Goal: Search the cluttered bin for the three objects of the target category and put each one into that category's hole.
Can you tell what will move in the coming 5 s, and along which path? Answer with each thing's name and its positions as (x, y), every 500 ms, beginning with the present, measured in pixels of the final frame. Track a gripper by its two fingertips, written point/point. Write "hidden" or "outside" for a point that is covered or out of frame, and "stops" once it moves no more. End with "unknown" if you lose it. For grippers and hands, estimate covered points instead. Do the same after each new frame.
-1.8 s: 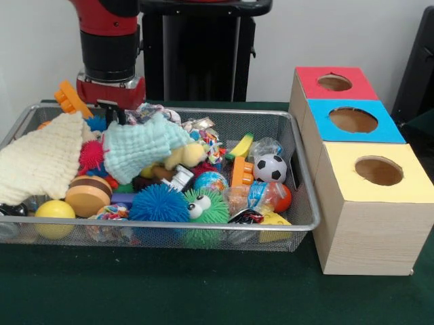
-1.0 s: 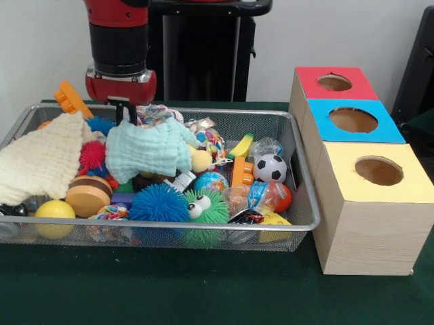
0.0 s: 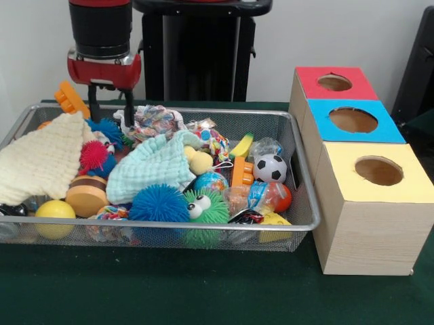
gripper: (119, 126)/(94, 124) (142, 121)/(116, 119) (174, 116)/(147, 115) (193, 119)/(166, 120) (189, 125)/(163, 128) (190, 123)/(166, 127) (210, 120)/(187, 125) (227, 117)/(206, 123) (231, 124)/(211, 131) (230, 129)/(210, 136) (213, 131)/(191, 137)

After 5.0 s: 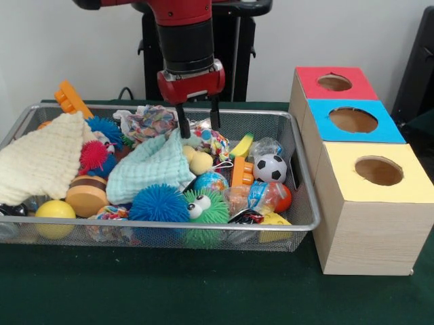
gripper: (211, 131)/(190, 137) (220, 131)/(200, 138) (224, 133)/(205, 140) (222, 135)/(203, 142) (215, 137)/(195, 144) (212, 137)/(192, 144) (207, 135)/(186, 141) (204, 132)/(182, 138) (205, 132)/(184, 138) (214, 135)/(193, 141) (215, 137)/(194, 144)

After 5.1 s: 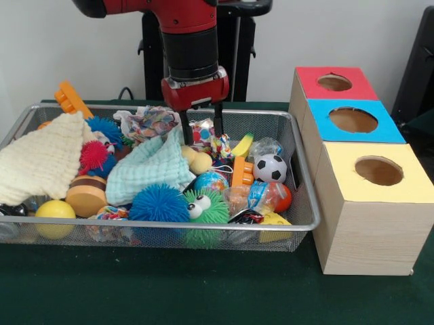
gripper: (214, 137)/(193, 144) (204, 140)/(182, 146) (199, 144)/(176, 150) (212, 151)/(190, 158) (219, 160)/(197, 167) (211, 160)/(190, 167) (209, 161)/(188, 168) (210, 162)/(188, 169) (210, 164)/(190, 171) (211, 166)/(191, 173) (204, 166)/(183, 173)

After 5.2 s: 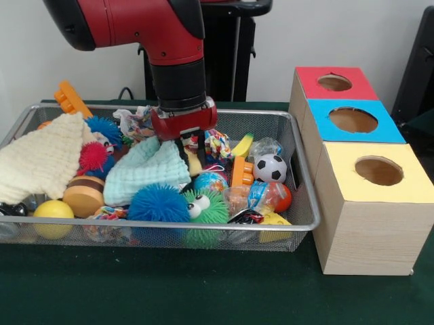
yellow plush toy: (186, 161) (185, 161) (180, 157) (168, 146) (153, 134) (149, 122) (165, 109) (175, 99) (182, 89) (187, 80) (206, 74)
mint green cloth: (147, 171) (148, 171) (146, 171) (143, 167) (140, 163) (143, 168) (148, 170) stops
gripper: (198, 168)/(188, 171) (192, 170)/(192, 170) (190, 168)/(189, 168) (176, 156)/(175, 156) (163, 144)/(162, 144) (159, 131)/(158, 132) (177, 119)/(176, 119) (197, 109)/(196, 109) (193, 98)/(192, 98) (194, 89)/(193, 89) (216, 84)/(215, 84)

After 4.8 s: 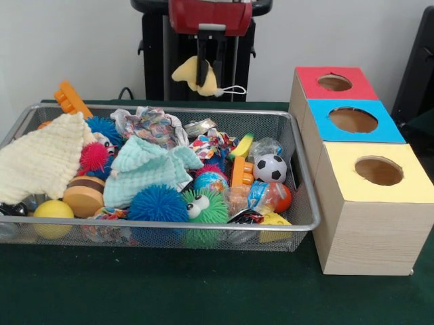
yellow plush toy: (195, 76) (223, 72) (236, 66) (239, 59) (241, 53) (260, 50) (283, 49) (293, 51) (294, 50) (298, 45) (304, 44)
gripper: (205, 86)/(204, 86) (233, 82)/(232, 82) (255, 77)/(254, 77) (254, 68)/(253, 68) (250, 62)/(249, 62) (269, 59)/(268, 59) (292, 57)/(291, 57) (302, 59)/(301, 59) (300, 57)/(299, 57) (305, 51)/(304, 51) (314, 49)/(313, 49)

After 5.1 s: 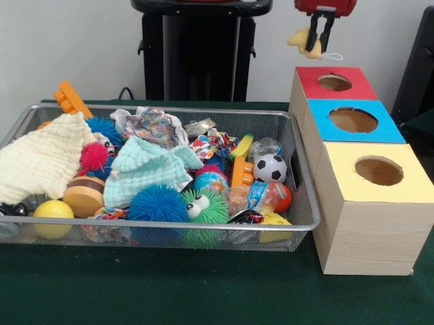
yellow plush toy: (306, 43) (307, 47) (313, 47) (316, 49) (317, 51) (316, 53) stops
gripper: (313, 50)/(312, 50) (313, 54)/(312, 54) (318, 54)/(318, 54) (324, 56)/(323, 56) (323, 58)/(322, 58) (322, 61)/(321, 61) stops

